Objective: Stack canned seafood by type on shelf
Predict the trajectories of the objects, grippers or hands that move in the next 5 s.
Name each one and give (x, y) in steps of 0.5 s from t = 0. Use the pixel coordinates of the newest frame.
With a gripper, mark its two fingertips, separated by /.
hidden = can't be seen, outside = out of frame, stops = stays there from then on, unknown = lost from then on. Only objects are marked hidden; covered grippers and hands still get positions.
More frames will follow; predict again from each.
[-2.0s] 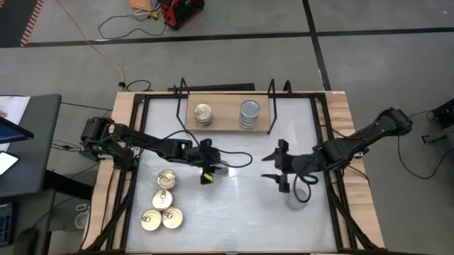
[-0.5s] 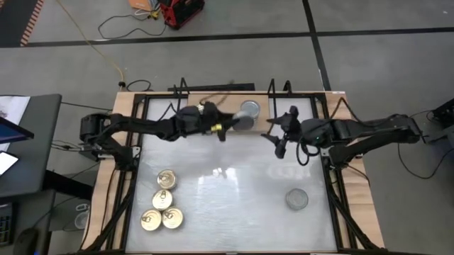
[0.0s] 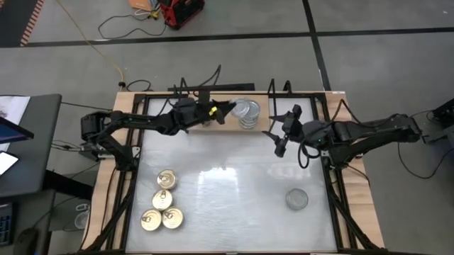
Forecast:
silver can: (240, 108) (247, 105) (254, 107) stops
robot's left gripper: (232, 100)/(235, 102) (240, 99)/(243, 101) (247, 101)/(250, 102) (247, 103)/(251, 105) (246, 107)/(251, 110) (245, 107)/(251, 110) (241, 107)/(248, 111) (235, 130)/(236, 143) (196, 173)/(194, 186) (170, 162)/(171, 174) (203, 158)/(204, 169)
robot's right gripper: (262, 131)/(269, 117) (264, 137)/(270, 123) (267, 138)/(273, 124) (267, 140)/(273, 126) (268, 143)/(274, 129) (268, 142)/(274, 128) (268, 142)/(274, 128) (270, 154)/(274, 139) (253, 161)/(255, 146) (251, 157)/(254, 142) (250, 157)/(252, 142)

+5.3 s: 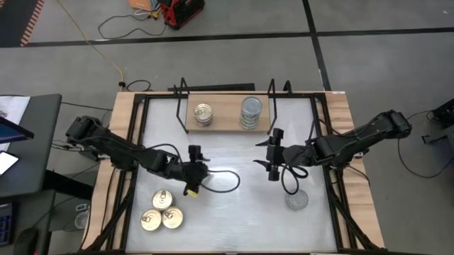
gold pull-tab can: (199, 174) (201, 172) (205, 161) (208, 152) (214, 160) (220, 168) hidden hidden hidden hidden hidden
robot's left gripper: (210, 160)/(210, 173) (201, 175)/(198, 186) (208, 165)/(207, 171) (212, 156)/(212, 161) (211, 165)/(211, 165) (213, 173)/(213, 174) (226, 168)/(223, 182) (229, 167)/(221, 179) (221, 167)/(217, 174) (212, 145)/(210, 153) (208, 104)/(209, 111)
robot's right gripper: (254, 159)/(255, 144) (253, 157)/(256, 142) (253, 157)/(256, 142) (253, 157)/(256, 142) (253, 157)/(256, 142) (254, 158)/(256, 144) (266, 166)/(268, 152) (267, 170)/(269, 156) (268, 169)/(270, 155) (268, 164)/(270, 150) (266, 164)/(268, 149)

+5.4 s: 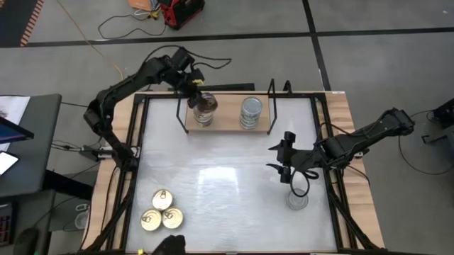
gold pull-tab can: (172, 217) (172, 217) (172, 217) (172, 217) (172, 217) (172, 217) (172, 217) (172, 217) (172, 217) (171, 217) (184, 203)
robot's left gripper: (204, 98)/(206, 103) (202, 104)/(204, 108) (199, 102)/(203, 108) (199, 105)/(203, 111) (198, 101)/(203, 110) (196, 97)/(202, 106) (206, 108)/(205, 124) (190, 169)/(186, 185) (184, 192)/(180, 207) (185, 201)/(179, 214) (193, 187)/(189, 199)

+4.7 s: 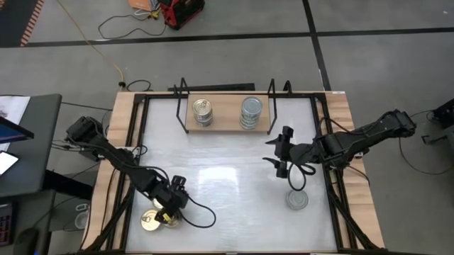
gold pull-tab can: (171, 217) (192, 193) (196, 188) (196, 188) (196, 188) (200, 181) (206, 161) (206, 156) (208, 161) (210, 166) (211, 167)
robot's left gripper: (185, 199)/(179, 211) (198, 169)/(198, 180) (201, 193)/(196, 206) (198, 182)/(194, 193) (202, 186)/(197, 198) (205, 182)/(200, 192) (209, 157)/(208, 166) (209, 162)/(207, 169) (207, 169)/(207, 169) (210, 187)/(210, 187) (215, 164)/(213, 176)

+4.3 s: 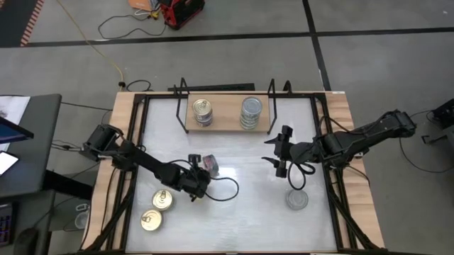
gold pull-tab can: (210, 166) (211, 166) (212, 167) (212, 167) (210, 148) (208, 129) (206, 111) (205, 104) (205, 104) (204, 105) (202, 100)
robot's left gripper: (208, 172)/(208, 172) (212, 176)/(210, 181) (217, 157)/(213, 171) (213, 162)/(210, 172) (209, 151)/(207, 159) (203, 99)/(206, 104) (201, 99)/(205, 103) (201, 101)/(205, 105) (200, 102)/(204, 107) (199, 103)/(205, 109) (199, 102)/(203, 105)

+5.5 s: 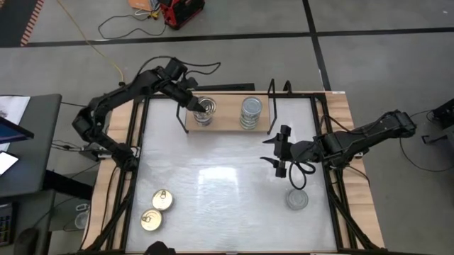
gold pull-tab can: (206, 107) (203, 102) stops
robot's left gripper: (202, 108)/(205, 110) (203, 106)/(206, 108) (198, 102)/(201, 104) (199, 103)/(202, 105) (197, 102)/(201, 104) (196, 100)/(201, 104) (192, 102)/(198, 107) (192, 101)/(198, 107) (193, 101)/(199, 107) (194, 101)/(200, 107) (191, 93)/(198, 101)

